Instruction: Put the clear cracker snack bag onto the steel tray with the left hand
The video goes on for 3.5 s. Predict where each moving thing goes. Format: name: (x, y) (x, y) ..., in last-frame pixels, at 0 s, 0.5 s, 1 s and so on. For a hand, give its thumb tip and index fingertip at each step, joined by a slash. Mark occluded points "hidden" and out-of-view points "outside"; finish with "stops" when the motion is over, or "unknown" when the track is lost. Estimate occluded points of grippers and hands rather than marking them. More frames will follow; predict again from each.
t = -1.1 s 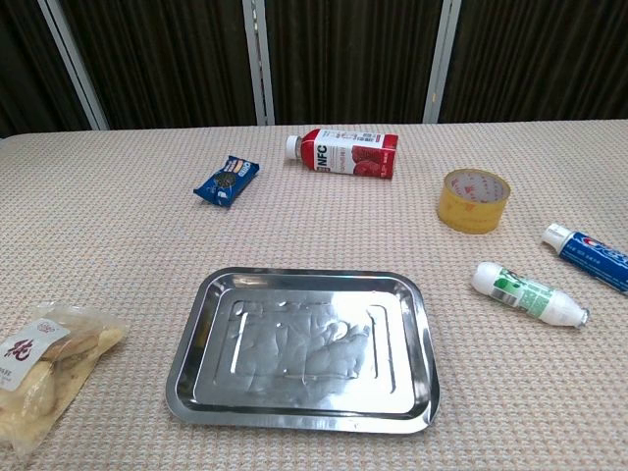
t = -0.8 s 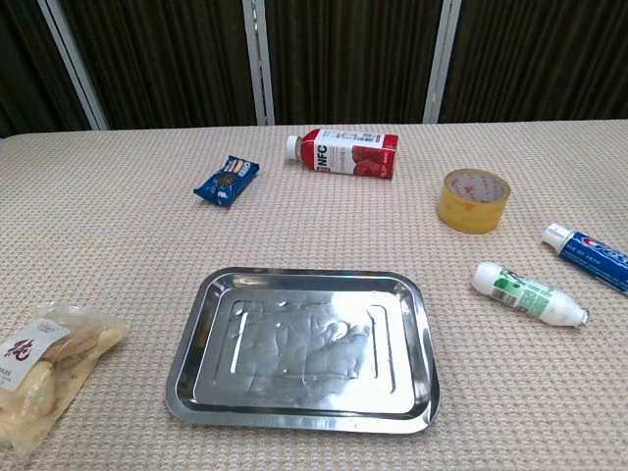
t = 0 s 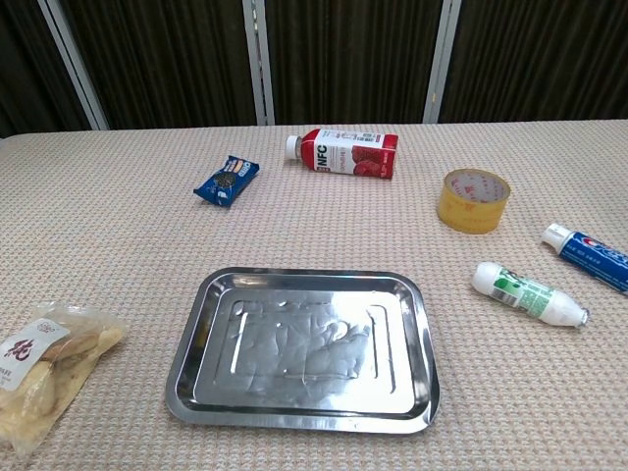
clear cracker snack bag: (41, 369) (41, 369) (41, 371) (51, 353) (125, 264) (222, 303) (234, 325) (228, 328)
left robot hand: outside (0, 329)/(9, 216) (3, 417)/(79, 298) (28, 392)/(105, 316) (118, 295)/(178, 219) (220, 318)/(279, 211) (125, 274)/(168, 149) outside

